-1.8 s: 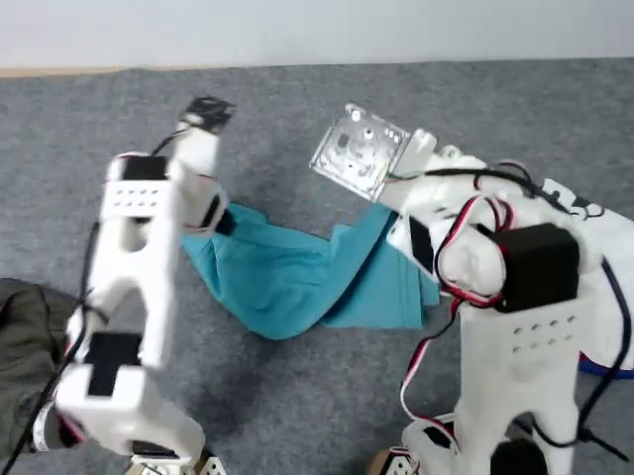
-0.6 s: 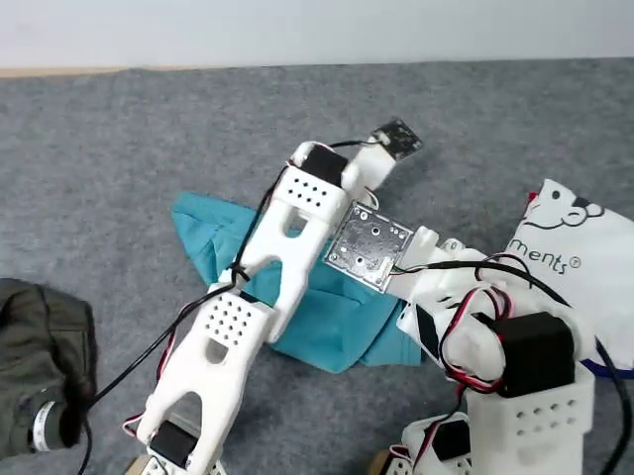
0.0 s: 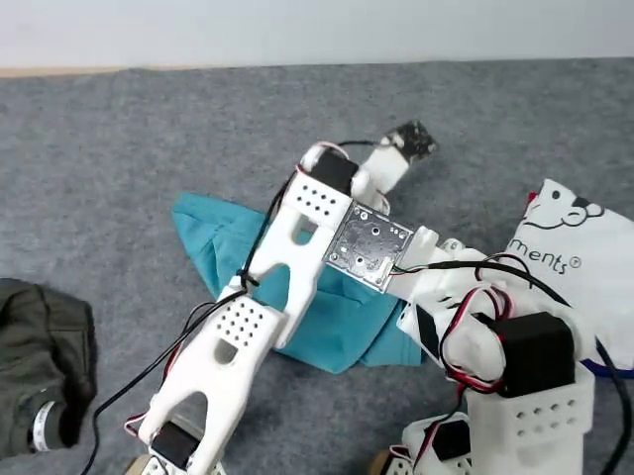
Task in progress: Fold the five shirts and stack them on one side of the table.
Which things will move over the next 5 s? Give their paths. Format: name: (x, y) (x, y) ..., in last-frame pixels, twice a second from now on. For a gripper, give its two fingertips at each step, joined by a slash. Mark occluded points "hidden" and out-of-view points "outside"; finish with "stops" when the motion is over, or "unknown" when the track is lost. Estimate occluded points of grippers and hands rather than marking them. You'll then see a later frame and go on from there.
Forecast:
teal shirt: (307, 279) (307, 279) (315, 247) (295, 210) (271, 151) (260, 153) (260, 200) (273, 254) (284, 266) (291, 233) (289, 233)
left gripper: (343, 249)/(362, 263) (347, 254)/(353, 259) (250, 131)/(260, 135) (142, 75)/(155, 77) (50, 14)/(63, 15) (0, 47)/(5, 47) (25, 120)/(28, 120) (86, 123)/(99, 123) (151, 121)/(164, 123) (181, 110)/(191, 113) (182, 147)/(192, 148)
right gripper: (411, 289)/(420, 279) (411, 289)/(420, 279) (438, 247)/(448, 237) (456, 178)/(468, 166) (492, 87)/(512, 70) (551, 49)/(580, 29) (548, 74)/(579, 53) (487, 141)/(505, 123) (442, 146)/(453, 133) (426, 100)/(435, 90) (425, 127)/(434, 118)

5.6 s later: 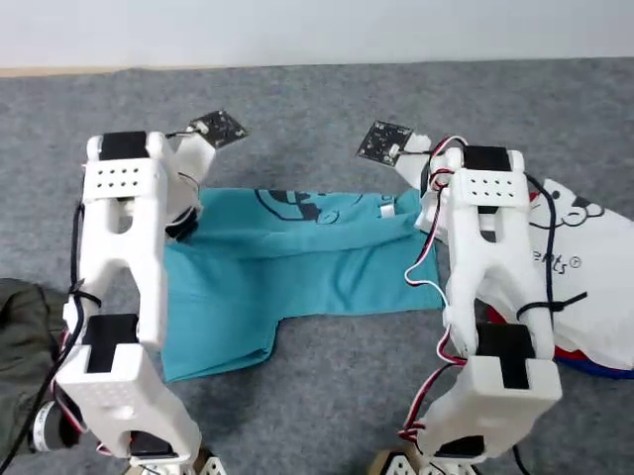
teal shirt: (282, 267) (187, 245) (92, 222) (82, 224) (129, 242) (166, 259) (166, 265) (166, 261) (172, 240) (179, 241) (186, 249)
left gripper: (178, 234)/(188, 231) (104, 156)/(110, 156) (30, 79)/(31, 81) (19, 76)/(22, 79) (52, 125)/(59, 125) (75, 174)/(86, 172) (66, 217)/(76, 217) (68, 215)/(78, 215) (63, 189)/(73, 189) (70, 191)/(81, 191) (81, 200)/(91, 200)
right gripper: (426, 222)/(433, 217) (466, 181)/(482, 167) (507, 140)/(531, 117) (484, 143)/(512, 120) (420, 176)/(446, 159) (345, 212)/(371, 198) (249, 248)/(270, 232) (238, 244)/(248, 236) (242, 207)/(250, 201) (255, 216)/(263, 210) (269, 237)/(277, 231)

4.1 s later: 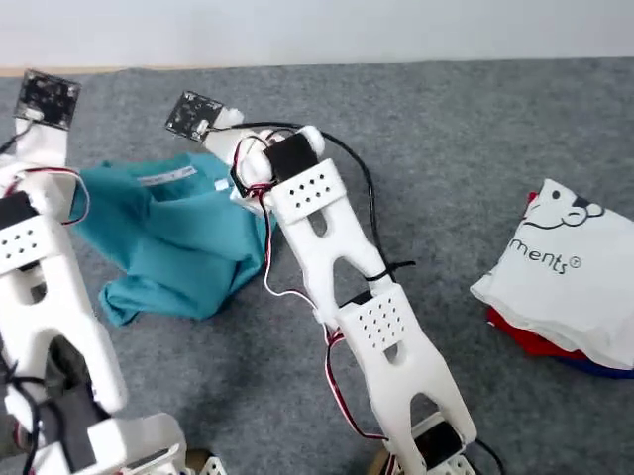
teal shirt: (173, 236) (180, 243) (187, 250) (192, 254) (185, 231) (200, 232) (233, 259) (266, 286) (272, 280) (272, 265) (275, 233)
left gripper: (61, 184)/(72, 184) (72, 193)/(83, 193) (83, 202)/(93, 202) (90, 208)/(100, 208) (70, 168)/(81, 168) (44, 163)/(53, 162) (24, 202)/(29, 199) (4, 240)/(5, 235) (49, 196)/(54, 197) (110, 132)/(121, 140) (139, 87)/(152, 97)
right gripper: (243, 200)/(251, 194) (258, 221)/(265, 215) (272, 241)/(280, 235) (280, 249)/(288, 243) (287, 201)/(295, 195) (343, 181)/(355, 172) (431, 200)/(450, 188) (520, 218)/(545, 203) (498, 196)/(518, 182) (448, 163)/(462, 152) (422, 112)/(433, 102)

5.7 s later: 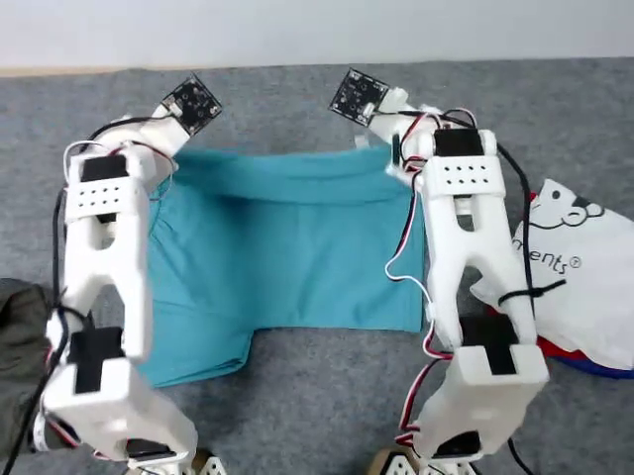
teal shirt: (269, 252) (266, 277) (263, 280) (263, 281) (262, 281) (262, 281) (262, 281) (262, 282) (262, 283) (262, 274) (262, 271)
left gripper: (149, 160)/(157, 166) (139, 242)/(147, 246) (145, 265)/(153, 269) (121, 309)/(135, 317) (108, 276)/(131, 289) (96, 287)/(124, 308) (98, 290)/(128, 312) (99, 295)/(132, 311) (99, 303)/(136, 311) (99, 297)/(135, 303) (88, 297)/(124, 302)
right gripper: (409, 158)/(418, 151) (420, 245)/(428, 240) (421, 262)/(429, 257) (412, 271)/(430, 263) (372, 268)/(403, 257) (380, 315)/(397, 308) (369, 304)/(384, 298) (369, 276)/(384, 271) (375, 247)/(388, 243) (367, 224)/(379, 219) (366, 218)/(378, 213)

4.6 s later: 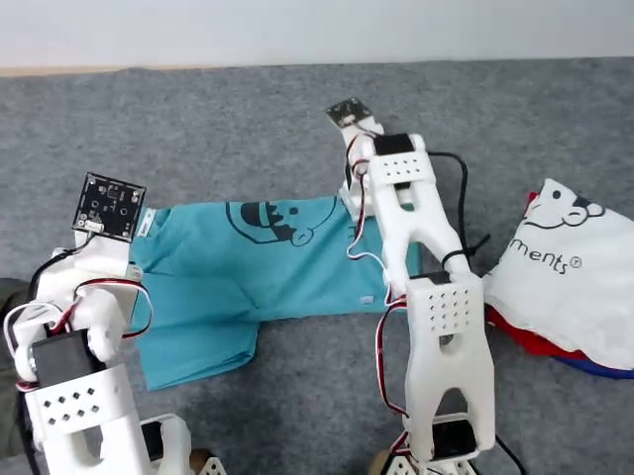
left gripper: (99, 295)/(135, 301) (85, 297)/(121, 302) (71, 300)/(108, 303) (57, 302)/(94, 305) outside outside outside outside outside outside outside
right gripper: (365, 220)/(376, 215) (367, 218)/(378, 213) (369, 216)/(380, 211) (371, 215)/(382, 210) (281, 260)/(293, 249) (222, 305)/(232, 289) (208, 351)/(216, 329) (197, 386)/(203, 361) (197, 364)/(202, 348) (191, 321)/(197, 304) (192, 353)/(199, 329)

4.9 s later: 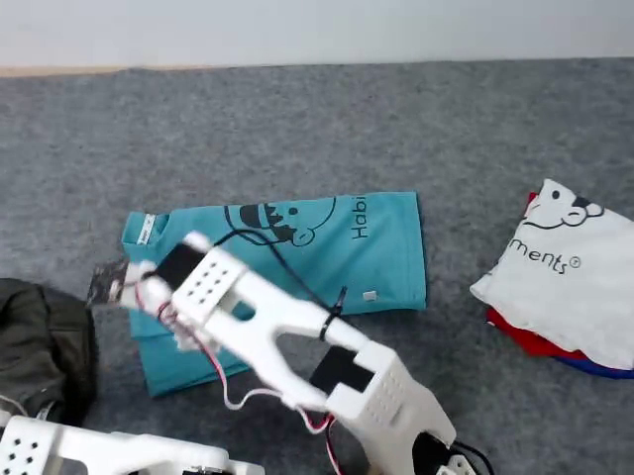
teal shirt: (262, 274) (262, 274) (265, 270) (271, 262) (274, 258) stops
right gripper: (194, 348)/(202, 323) (184, 371)/(189, 355) (178, 361)/(182, 352) (178, 317)/(182, 309) (187, 287)/(191, 280) (201, 272)/(206, 262) (199, 274)/(206, 259) (204, 282)/(211, 268) (252, 228)/(263, 218) (346, 210)/(362, 207) (362, 233)/(378, 230)

